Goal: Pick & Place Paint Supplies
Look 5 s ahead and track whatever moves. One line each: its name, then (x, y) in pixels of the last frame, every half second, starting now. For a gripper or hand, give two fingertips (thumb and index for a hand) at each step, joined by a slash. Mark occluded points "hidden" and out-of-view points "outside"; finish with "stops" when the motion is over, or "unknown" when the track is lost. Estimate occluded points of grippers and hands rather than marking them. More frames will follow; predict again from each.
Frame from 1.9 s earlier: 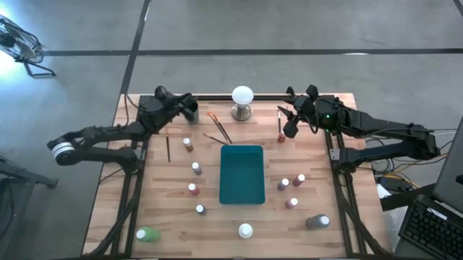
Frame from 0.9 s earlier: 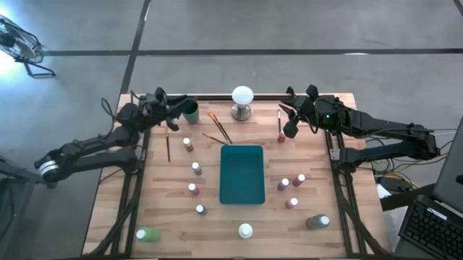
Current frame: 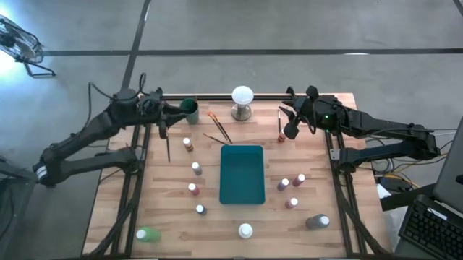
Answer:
dark paintbrush with orange bristles: (168, 145) (168, 145) (168, 145) (168, 145) (168, 145) (168, 145) (168, 145) (168, 145) (168, 145) (168, 145) (171, 128)
robot's left gripper: (185, 110)/(186, 115) (159, 108)/(164, 110) (161, 117)/(166, 118) (157, 120)/(162, 121) (160, 125)/(168, 126) (161, 126)/(169, 126) (162, 128)/(170, 127) (162, 129)/(171, 127) (164, 128)/(168, 127) (166, 128)/(166, 128) (166, 122)/(166, 122)

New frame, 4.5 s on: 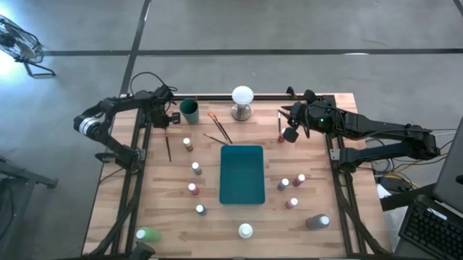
dark paintbrush with orange bristles: (168, 145) (171, 128) (174, 110) (179, 104) (183, 99) (187, 99) (188, 106) (191, 109) stops
robot's left gripper: (166, 128)/(166, 128) (166, 122)/(166, 122) (168, 93)/(168, 93) (172, 73)/(172, 73) (178, 72)/(178, 72) (180, 81)/(180, 81) (188, 91)/(188, 91) (192, 95)/(192, 95) (191, 95)/(193, 96) (190, 91)/(192, 92) (184, 84)/(188, 89)

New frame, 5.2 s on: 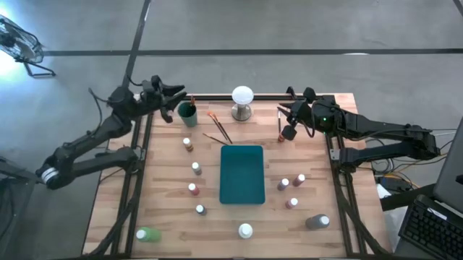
robot's left gripper: (185, 86)/(187, 92) (189, 90)/(190, 96) (204, 100)/(205, 106) (202, 118)/(202, 125) (204, 126)/(203, 133) (207, 130)/(205, 136) (206, 128)/(205, 134) (208, 128)/(205, 134) (206, 129)/(204, 134) (205, 131)/(203, 136) (204, 133)/(203, 136)

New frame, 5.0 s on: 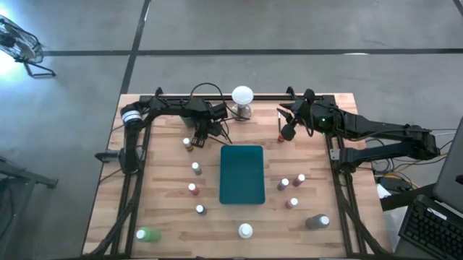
robot's left gripper: (204, 133)/(203, 136) (203, 134)/(203, 134) (205, 128)/(205, 128) (202, 106)/(202, 106) (175, 85)/(175, 85) (169, 84)/(169, 84) (170, 83)/(170, 83) (174, 86)/(174, 86) (177, 88)/(177, 88) (181, 90)/(181, 90) (183, 92)/(183, 92)

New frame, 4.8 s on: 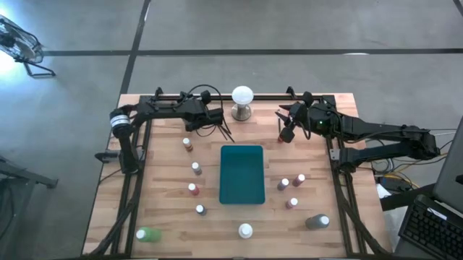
hand on the left: outside outside outside outside outside outside outside outside (197, 258)/(195, 250) (198, 252)/(195, 244) (200, 247)/(195, 239)
robot's left gripper: (183, 92)/(183, 92) (184, 93)/(183, 94) (188, 90)/(187, 91) (200, 91)/(199, 93) (224, 107)/(225, 109) (219, 111)/(215, 119) (220, 118)/(216, 125) (217, 112)/(215, 119) (215, 109)/(213, 116) (213, 105)/(212, 112) (216, 105)/(215, 110)

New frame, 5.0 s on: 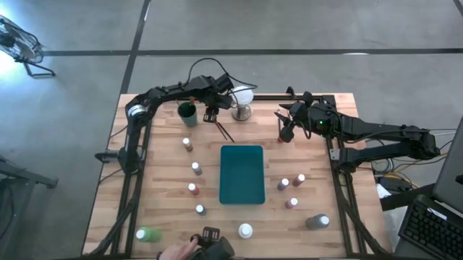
hand on the left: (200, 247)/(195, 239) (182, 249)/(185, 239) (180, 251)/(184, 241) (185, 251)/(190, 241) (187, 249)/(192, 239) stops
robot's left gripper: (216, 105)/(215, 110) (210, 105)/(210, 110) (208, 109)/(208, 114) (211, 111)/(211, 116) (212, 111)/(212, 115) (214, 111)/(214, 115) (213, 113)/(212, 118) stops

